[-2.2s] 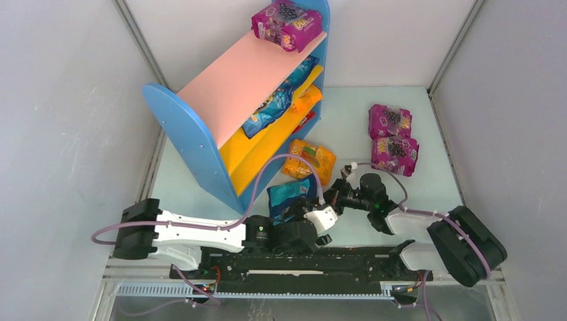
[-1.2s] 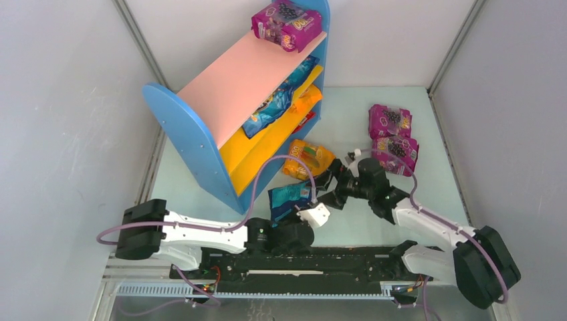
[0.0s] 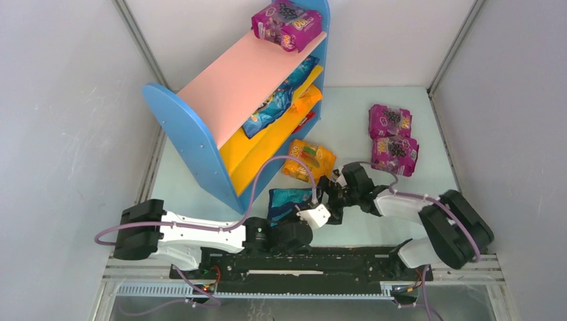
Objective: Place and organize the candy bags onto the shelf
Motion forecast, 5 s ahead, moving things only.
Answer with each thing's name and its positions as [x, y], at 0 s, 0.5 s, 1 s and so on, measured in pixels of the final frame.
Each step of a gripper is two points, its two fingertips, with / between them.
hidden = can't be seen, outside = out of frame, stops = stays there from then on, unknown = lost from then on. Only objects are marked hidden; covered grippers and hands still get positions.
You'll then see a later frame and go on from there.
blue candy bag: [291, 207] [291, 208] [295, 213] [299, 203] [289, 172] [274, 148] [263, 139] [250, 136] [242, 138] [235, 138] [235, 138]
robot's left gripper: [300, 216]/[300, 216] [302, 219]/[302, 219] [297, 202]/[312, 224] [283, 159]/[306, 188] [215, 113]/[252, 132] [205, 114]/[243, 131] [201, 116]/[237, 133] [180, 115]/[216, 129] [181, 118]/[216, 131] [170, 119]/[206, 132] [167, 119]/[203, 130]
robot's right gripper: [302, 206]/[316, 221] [287, 205]/[295, 217] [291, 206]/[295, 212] [300, 197]/[303, 201] [292, 159]/[293, 163] [274, 141]/[275, 147] [264, 126]/[265, 132] [240, 125]/[242, 130] [233, 122]/[235, 126] [220, 120]/[223, 124] [217, 124]/[224, 131]

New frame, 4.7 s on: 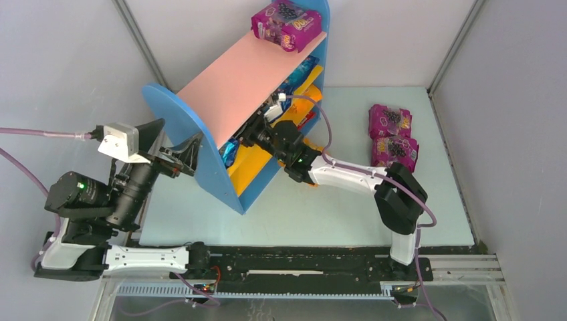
orange candy bag: [304, 160] [304, 160] [304, 160] [304, 160] [304, 160] [305, 160] [305, 159] [308, 160] [318, 170] [298, 151] [279, 138]
robot's left gripper: [167, 119]/[203, 131] [168, 119]/[203, 131] [172, 118]/[207, 132] [200, 119]/[235, 138] [237, 123]/[270, 146] [194, 123]/[226, 146] [179, 128]/[210, 151] stops
robot's right gripper: [217, 123]/[221, 126] [222, 128]/[233, 137] [247, 152]/[260, 156] [315, 162]/[333, 167] [318, 168]/[331, 180] [316, 167]/[324, 182] [313, 162]/[318, 172] [317, 164]/[318, 166] [327, 170]/[328, 172] [316, 150]/[316, 152] [279, 133]/[280, 135]

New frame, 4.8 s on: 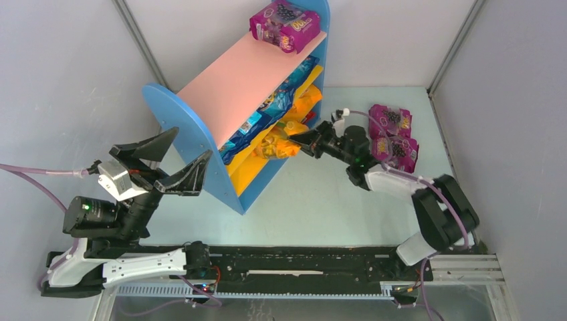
purple candy bag: [394, 155] [394, 155] [394, 155] [394, 155] [394, 155] [394, 155] [393, 155] [382, 152] [366, 157] [365, 157] [361, 154]
robot's left gripper: [181, 127]/[212, 149] [170, 128]/[201, 149] [171, 128]/[201, 150] [181, 126]/[212, 148] [187, 126]/[218, 148] [188, 127]/[218, 150] stops
robot's right gripper: [289, 137]/[290, 139] [274, 125]/[274, 126] [273, 121]/[281, 132] [315, 166]/[333, 170] [403, 155]/[421, 174] [418, 155]/[426, 176] [405, 149]/[411, 167] [393, 150]/[397, 161] [372, 159]/[376, 172] [375, 157]/[381, 174] [369, 155]/[371, 163]

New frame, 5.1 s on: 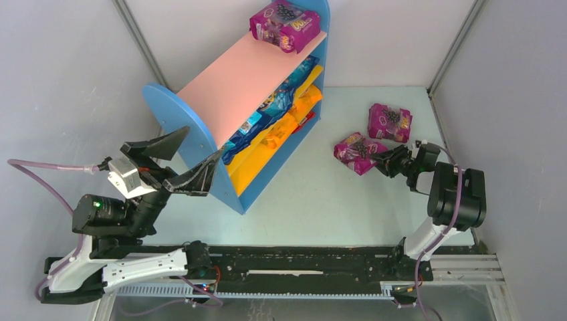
purple candy bag: [360, 153] [366, 153] [351, 115] [289, 58] [251, 52] [252, 53] [257, 57] stops
purple candy bag: [390, 122] [390, 122] [390, 122] [390, 122] [390, 122] [390, 122] [390, 122] [390, 122] [390, 122] [388, 123] [378, 124]
robot's left gripper: [192, 127]/[222, 149] [192, 127]/[222, 150] [192, 127]/[222, 150] [188, 128]/[217, 151] [183, 128]/[211, 151] [182, 128]/[211, 151] [188, 128]/[217, 151] [198, 127]/[228, 150] [198, 127]/[228, 150] [201, 128]/[231, 151] [204, 128]/[234, 151]
robot's right gripper: [370, 154]/[371, 159] [374, 150]/[374, 152] [371, 112]/[372, 114] [302, 49]/[301, 50] [262, 46]/[263, 48] [269, 42]/[272, 54] [321, 107]/[332, 114] [377, 156]/[395, 171] [413, 120]/[426, 139] [406, 115]/[416, 131] [377, 128]/[384, 145]

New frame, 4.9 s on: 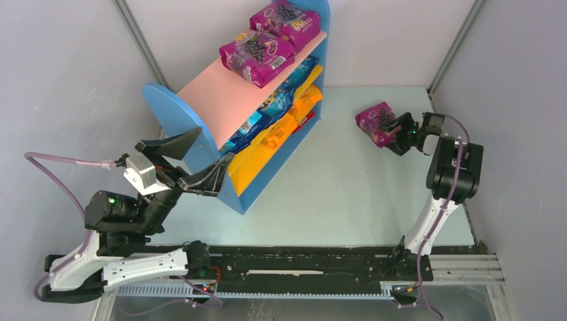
purple candy bag: [378, 124] [379, 124] [377, 124] [377, 128] [365, 107] [292, 77] [234, 84] [212, 86] [217, 86] stops
robot's left gripper: [204, 128]/[234, 151] [204, 128]/[234, 151] [204, 128]/[234, 151] [204, 128]/[234, 151] [187, 129]/[215, 152] [174, 130]/[199, 153] [168, 132]/[191, 156] [153, 134]/[174, 157] [152, 134]/[173, 157] [165, 130]/[189, 152] [87, 115]/[113, 129]
robot's right gripper: [379, 127]/[386, 144] [389, 126]/[394, 145] [384, 124]/[385, 132] [384, 127]/[384, 132] [373, 112]/[373, 116] [309, 91]/[308, 91] [230, 87]/[232, 89] [219, 93]/[222, 95] [221, 79]/[232, 89] [284, 140]/[305, 133] [401, 155]/[421, 142]

